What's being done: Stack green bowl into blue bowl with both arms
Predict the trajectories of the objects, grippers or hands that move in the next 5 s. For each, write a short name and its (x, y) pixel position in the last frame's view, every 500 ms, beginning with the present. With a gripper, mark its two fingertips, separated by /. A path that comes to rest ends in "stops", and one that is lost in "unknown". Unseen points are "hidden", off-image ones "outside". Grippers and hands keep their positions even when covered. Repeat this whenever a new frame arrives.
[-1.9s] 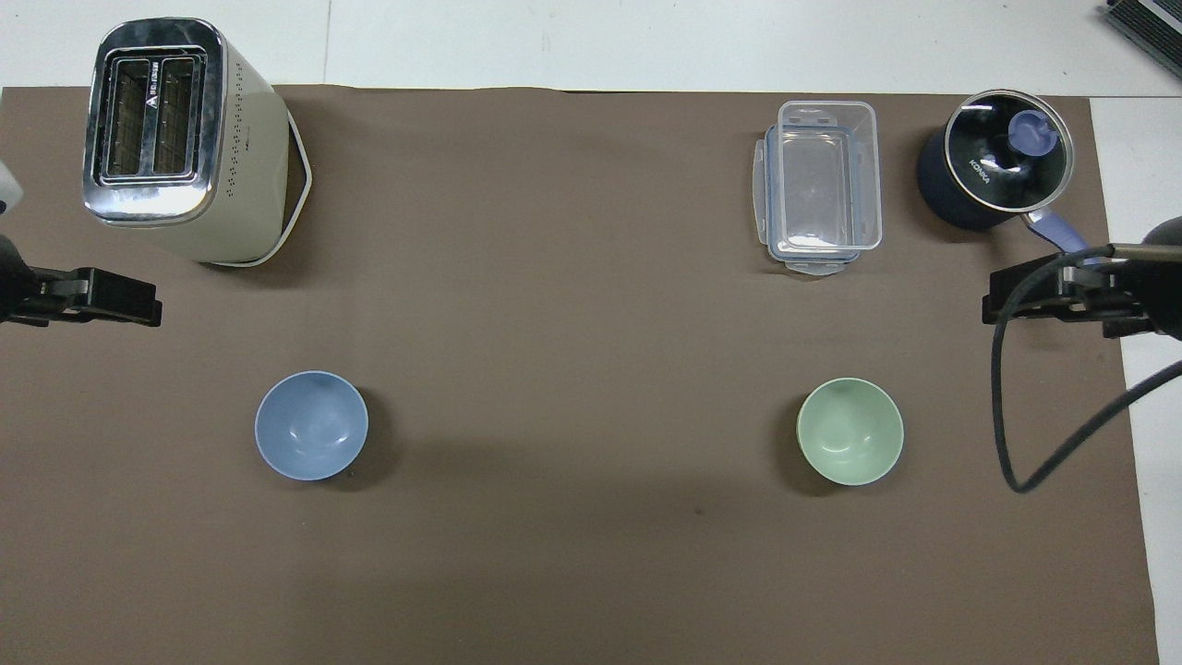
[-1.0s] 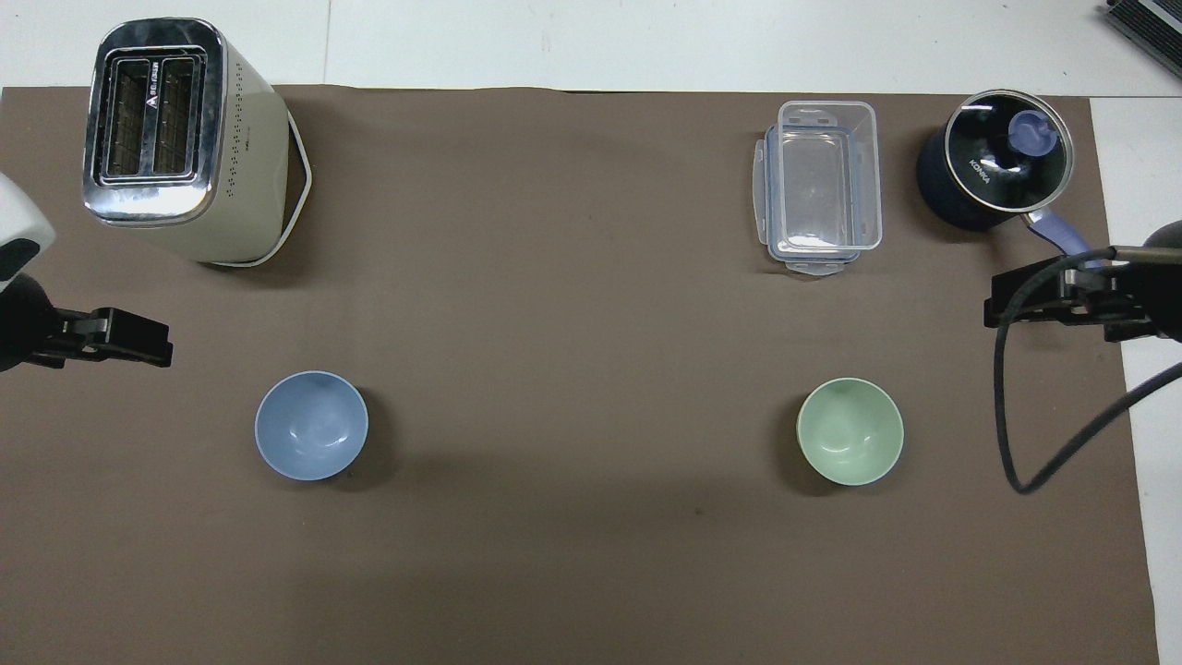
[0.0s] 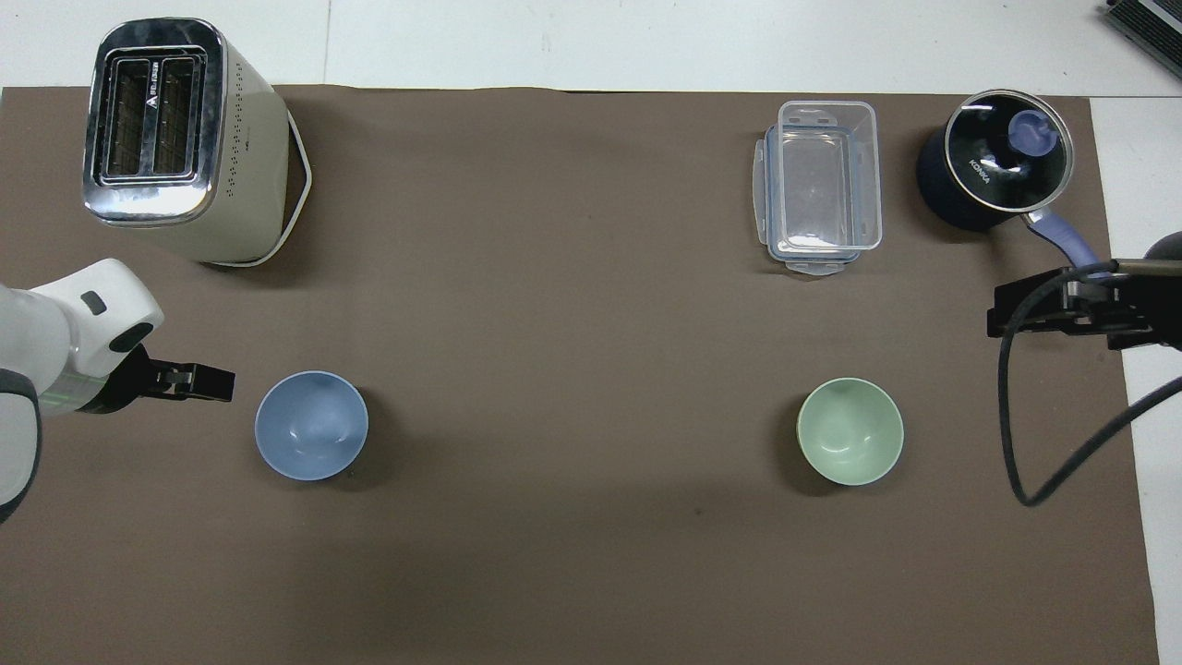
blue bowl: (310, 425) (310, 425) (310, 425) (309, 419) (306, 407) (303, 394) (354, 392) (441, 404) (526, 420) (571, 436) (567, 443)
robot's left gripper: (219, 386)/(137, 384) (254, 394)/(179, 391) (282, 399)/(213, 396) (280, 404)/(245, 402) (267, 401)/(263, 401) (252, 385)/(248, 385) (289, 375)/(285, 375) (412, 397)/(409, 396) (524, 419)/(520, 419) (521, 430)/(518, 430) (552, 436)/(510, 435)
robot's right gripper: (1110, 334)/(996, 323) (1110, 338)/(995, 327) (1109, 338)/(995, 328) (1109, 339)/(995, 328) (1109, 339)/(994, 329) (1108, 339)/(994, 329) (1109, 339)/(994, 329) (1113, 339)/(999, 328) (1122, 339)/(1007, 327) (1124, 339)/(1009, 326) (1139, 341)/(1025, 326)

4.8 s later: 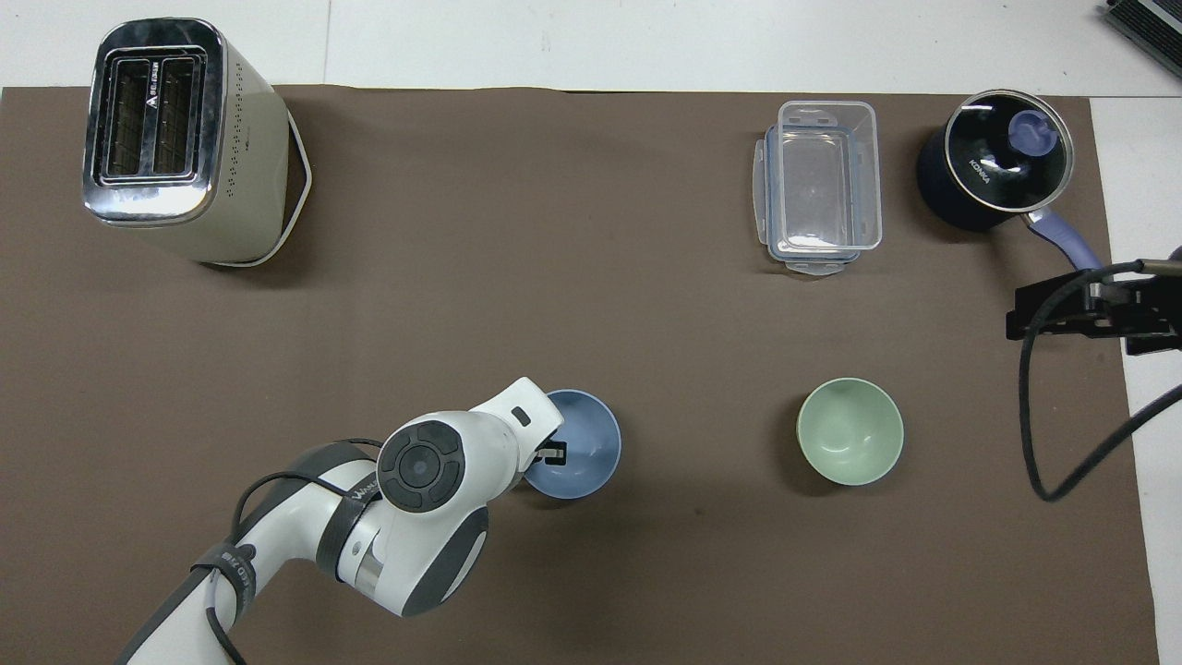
green bowl: (850, 430) (850, 430) (850, 430) (850, 430) (850, 430) (850, 430) (845, 431) (826, 434) (806, 434) (710, 442) (615, 454)
robot's left gripper: (541, 441)/(516, 440) (556, 414)/(488, 416) (445, 334)/(368, 345) (280, 280)/(194, 291) (249, 277)/(158, 287) (242, 282)/(152, 292) (177, 291)/(83, 299) (142, 301)/(41, 302) (122, 316)/(17, 314) stops
robot's right gripper: (1131, 340)/(1016, 326) (1149, 335)/(1039, 326) (1109, 321)/(1007, 314) (1023, 336)/(938, 335) (956, 380)/(885, 384) (926, 405)/(861, 411) (910, 416)/(858, 426) (866, 429)/(861, 429) (855, 427)/(852, 428) (750, 433)/(746, 433) (667, 451)/(663, 451)

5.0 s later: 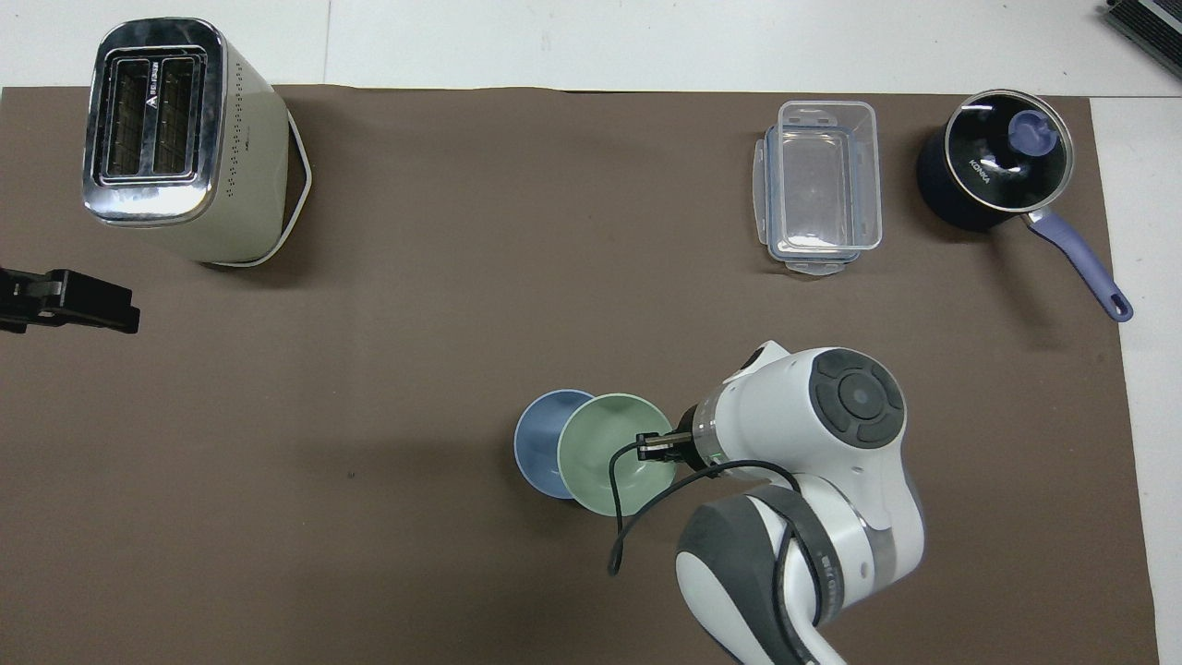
green bowl: (617, 454) (584, 451) (574, 448) stops
robot's right gripper: (670, 450)/(666, 450) (635, 453)/(631, 453) (624, 448)/(620, 448) (629, 447)/(613, 447) (625, 438)/(600, 438) (681, 405)/(633, 401) (854, 345)/(782, 339) (1023, 289)/(923, 276) (1125, 301)/(1010, 295) (1108, 299)/(997, 296) (1105, 307)/(996, 302)

